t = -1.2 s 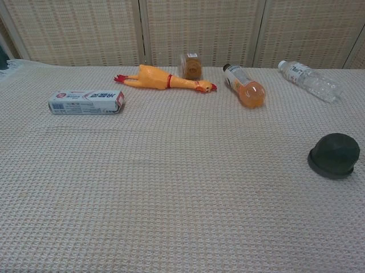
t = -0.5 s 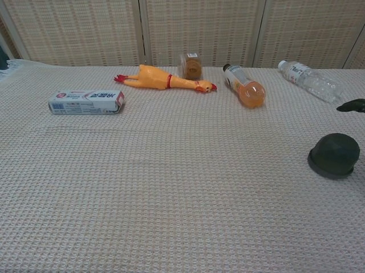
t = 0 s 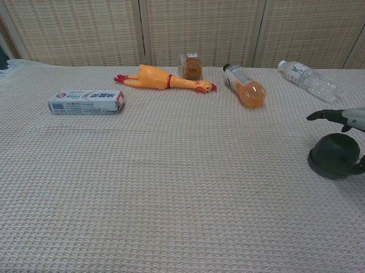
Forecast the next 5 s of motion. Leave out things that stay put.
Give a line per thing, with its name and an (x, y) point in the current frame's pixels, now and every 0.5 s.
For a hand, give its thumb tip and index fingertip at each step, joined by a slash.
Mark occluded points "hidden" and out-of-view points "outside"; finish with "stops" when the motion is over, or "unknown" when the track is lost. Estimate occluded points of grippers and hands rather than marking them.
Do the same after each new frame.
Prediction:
black dice cup cover: (335, 154) (335, 154) (336, 150) (342, 108) (351, 76) (351, 95) (343, 91) (337, 109) (336, 141) (336, 144) (330, 147)
black round dice tray: (331, 163) (330, 163) (331, 159) (331, 115) (337, 82) (341, 104) (330, 100) (326, 118) (331, 151) (331, 155) (324, 155)
right robot hand: (344, 170)/(307, 118) (338, 176)/(306, 131) (333, 173)/(309, 138) (331, 134)/(318, 95) (335, 103)/(327, 58) (340, 121)/(328, 82) (329, 118)/(316, 76) (325, 135)/(308, 96) (332, 164)/(311, 135) (334, 168)/(311, 138) (340, 167)/(310, 122)

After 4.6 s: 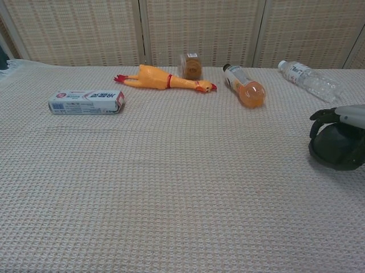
black dice cup cover: (335, 143) (328, 147) (328, 147) (329, 147) (330, 146) (331, 146) (331, 136) (331, 129) hidden (364, 172) (363, 180)
black round dice tray: (331, 154) (323, 156) (323, 156) (323, 156) (324, 156) (325, 155) (323, 153) stops
right robot hand: (334, 167)/(311, 137) (342, 167)/(310, 118) (344, 159)/(308, 106) (342, 156)/(313, 118) (341, 154)/(317, 128) (341, 156)/(318, 129) (342, 145)/(322, 118) (343, 138)/(325, 109) outside outside outside

